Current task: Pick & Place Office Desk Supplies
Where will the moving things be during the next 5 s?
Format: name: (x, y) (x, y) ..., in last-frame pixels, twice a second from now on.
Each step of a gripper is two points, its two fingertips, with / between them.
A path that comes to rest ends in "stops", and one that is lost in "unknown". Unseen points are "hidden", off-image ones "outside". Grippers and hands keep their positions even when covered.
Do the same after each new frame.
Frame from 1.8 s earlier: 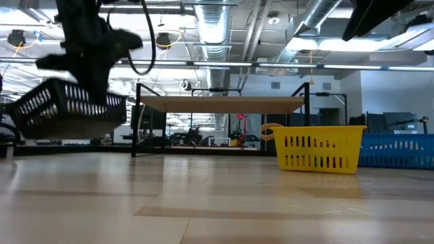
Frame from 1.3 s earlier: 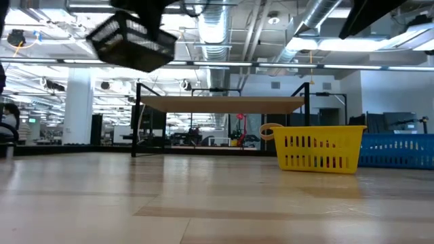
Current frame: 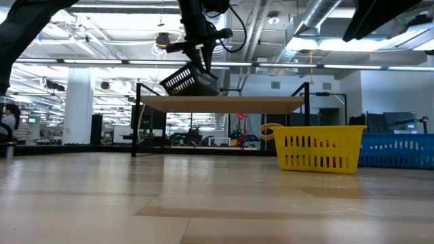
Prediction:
tan strip of tape: (273, 132) (273, 132) (273, 132) (273, 132) (274, 132) (280, 131) (286, 130) (283, 132) (273, 136) stops
robot's left gripper: (203, 75)/(208, 74) (197, 92)/(202, 91) (202, 76)/(208, 75) outside (233, 107)/(236, 107) (250, 130)/(254, 131) (262, 125)/(266, 125) (282, 114)/(287, 113) (286, 117)/(291, 116) (263, 131)/(268, 132) (264, 138)/(269, 138)
robot's right gripper: (354, 39)/(344, 41) (355, 38)/(345, 41) (355, 38)/(345, 41) (344, 70)/(335, 75) (355, 104)/(338, 106) (348, 100)/(333, 99) (348, 99)/(333, 99) (347, 99)/(332, 99) (344, 99)/(331, 98) stops

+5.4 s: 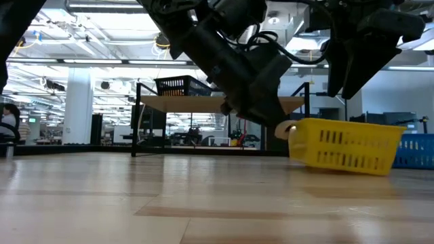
yellow plastic basket: (346, 146) (345, 149) (357, 149) (369, 150) (378, 150) (378, 150) (381, 144) (382, 146) (381, 150) stops
tan strip of tape: (288, 130) (283, 138) (305, 131) (326, 125) (342, 119) (342, 119) (349, 111) (359, 106) (373, 119) (376, 121) (401, 124)
robot's left gripper: (282, 129)/(287, 128) (292, 108)/(298, 106) (270, 164)/(272, 164) (310, 115)/(312, 113) (299, 131)/(301, 130) (312, 125)/(314, 124) (340, 138)/(342, 137) (355, 104)/(358, 103) (359, 100)/(361, 98) (351, 76)/(357, 74) (336, 95)/(346, 93)
robot's right gripper: (342, 99)/(329, 97) (338, 99)/(326, 96) (338, 98)/(325, 95) (337, 97)/(325, 95) (343, 96)/(328, 94) (337, 97)/(325, 95) (330, 85)/(322, 82) (336, 65)/(337, 64) (340, 73)/(342, 70) (348, 70)/(349, 67) (351, 69)/(351, 67)

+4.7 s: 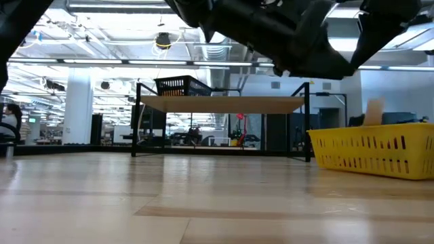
yellow plastic basket: (381, 150) (381, 150) (381, 150) (381, 150) (380, 150) (335, 117) (304, 73) (281, 64) (279, 85) (264, 87) (264, 87)
tan strip of tape: (373, 117) (410, 127) (410, 127) (410, 127) (410, 127) hidden hidden hidden hidden hidden hidden
wooden shelf with black frame: (222, 114) (222, 114) (222, 114) (222, 114) (222, 114) (222, 114) (222, 114) (222, 114) (231, 114) stops
robot's left gripper: (343, 75)/(352, 71) (302, 70)/(302, 65) outside outside outside outside outside outside outside outside outside
robot's right gripper: (349, 69)/(350, 66) (359, 69)/(357, 73) (331, 100)/(346, 112) (321, 130)/(339, 130) (332, 147)/(336, 145) (299, 108)/(300, 108) (278, 65)/(278, 65) (259, 55)/(260, 55) (256, 81)/(256, 81) (243, 76)/(251, 79) (222, 38)/(227, 42)

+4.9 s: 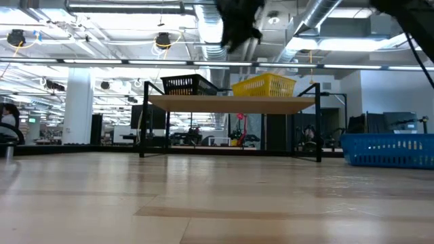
yellow plastic basket: (264, 87) (264, 87) (264, 87) (264, 87) (264, 87) (264, 87) (264, 87) (265, 87) (267, 87) (270, 88) (273, 88)
robot's left gripper: outside outside outside (205, 43)/(210, 37) (200, 65)/(206, 61) (200, 81)/(206, 77) (191, 87)/(197, 84) (189, 99)/(195, 96) (188, 99)/(194, 97) (186, 98)/(190, 96) (183, 95)/(187, 93)
robot's right gripper: (223, 51)/(230, 55) (232, 33)/(235, 33) (236, 42)/(240, 46) (252, 58)/(255, 61) (255, 75)/(258, 78) (253, 84)/(255, 88) (252, 94)/(255, 96) (256, 96)/(260, 98) (258, 96)/(263, 99) (262, 97)/(268, 99) (268, 99)/(274, 99)

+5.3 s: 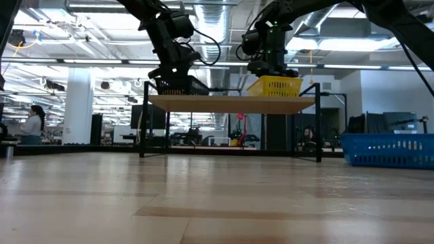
robot's left gripper: (182, 95)/(187, 93) (179, 95)/(183, 94) (179, 91)/(184, 90) (180, 82)/(187, 80) (180, 59)/(188, 54) (191, 23)/(196, 15) (172, 11)/(176, 2) (154, 11)/(157, 1) (155, 19)/(157, 8) (158, 31)/(161, 21) (160, 22)/(162, 11)
robot's right gripper: (270, 99)/(276, 100) (275, 99)/(282, 99) (275, 96)/(283, 96) (276, 90)/(286, 91) (271, 66)/(281, 69) (277, 32)/(287, 38) outside/(292, 11) (311, 18)/(324, 29) (390, 67)/(392, 72) (379, 107)/(380, 109) (375, 118)/(374, 121)

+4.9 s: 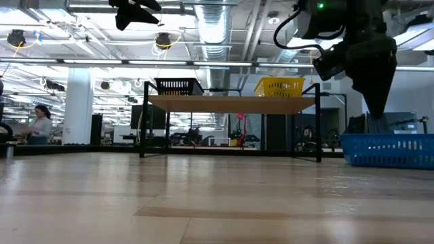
blue plastic basket: (395, 150) (395, 150) (395, 150) (395, 150) (395, 150) (396, 149) (395, 127) (359, 80) (290, 38) (284, 46) (278, 54)
robot's left gripper: (160, 24)/(161, 12) (164, 16)/(165, 4) (164, 16)/(166, 4) (164, 16)/(166, 4) (164, 16)/(166, 4) (164, 16)/(166, 3) (164, 16)/(166, 3) (164, 16)/(166, 3) (158, 10)/outside outside (141, 5)/outside
robot's right gripper: (374, 118)/(374, 121) (365, 119)/(366, 122) (355, 119)/(364, 123) (346, 125)/(354, 128) (350, 146)/(358, 148) (364, 162)/(369, 162) (361, 139)/(362, 139) (351, 77)/(351, 77) (258, 38)/(258, 38) (242, 46)/(242, 46) (245, 46)/(245, 46)

